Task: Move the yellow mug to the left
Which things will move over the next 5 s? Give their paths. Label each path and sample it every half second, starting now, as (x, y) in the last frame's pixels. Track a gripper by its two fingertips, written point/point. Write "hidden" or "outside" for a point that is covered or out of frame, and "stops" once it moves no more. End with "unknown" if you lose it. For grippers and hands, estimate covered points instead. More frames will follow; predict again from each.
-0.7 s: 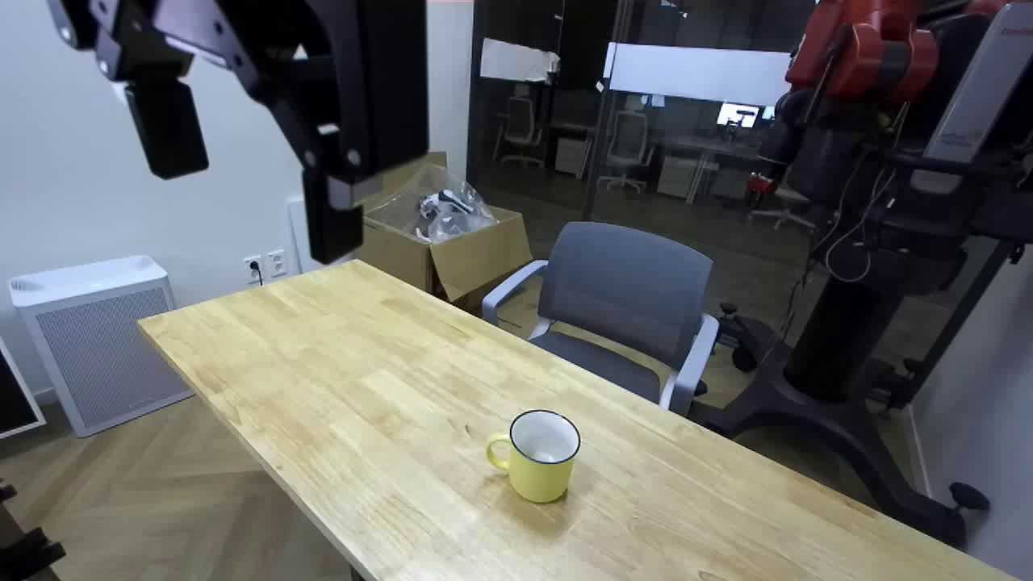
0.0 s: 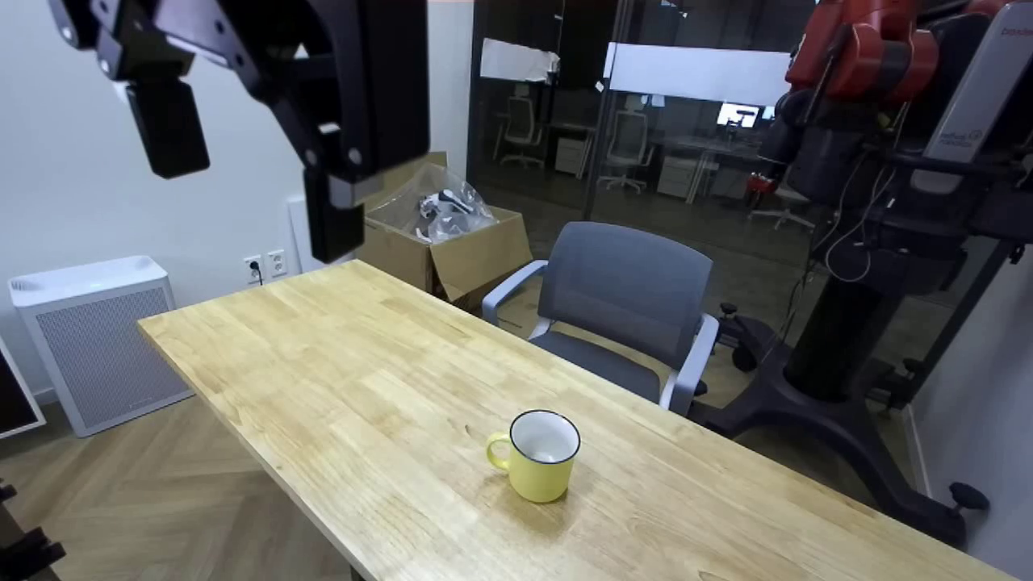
gripper: (333, 248)/(192, 175) (355, 247)/(216, 178) (536, 321)/(426, 284) (525, 395)/(440, 373) (515, 397)/(436, 383) (534, 393)/(463, 374) (575, 419)/(512, 399) (559, 427)/(503, 403) (552, 435)/(499, 408) (544, 441)/(511, 423) (534, 434)/(527, 430)

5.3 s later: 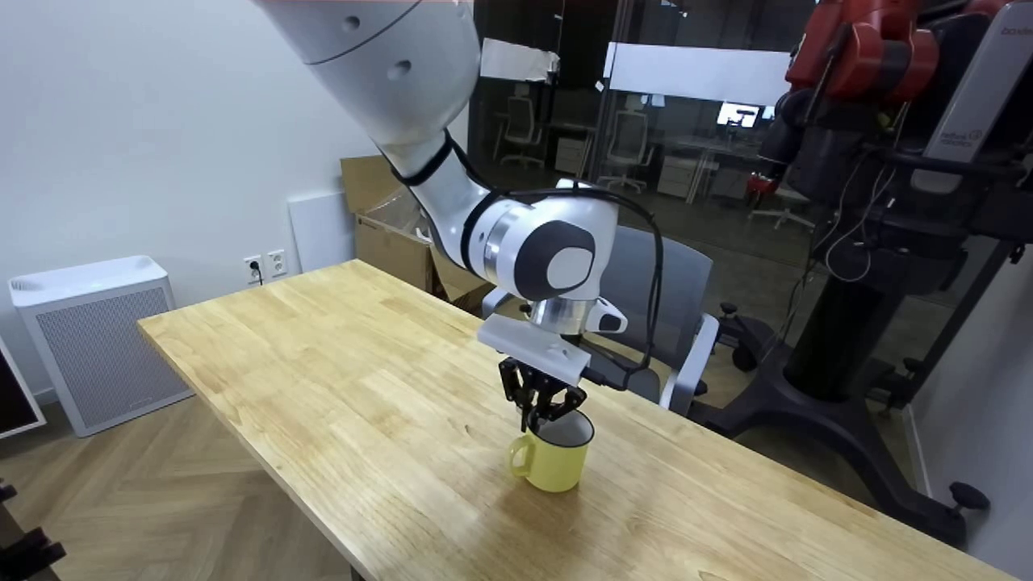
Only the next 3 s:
yellow mug: (554, 450) (543, 428) (521, 391) (498, 372) (486, 391) stops
gripper: (533, 432)/(527, 429) (522, 413)/(517, 410) (506, 373)/(500, 371) (485, 354)/(480, 351) (474, 372)/(470, 369) stops

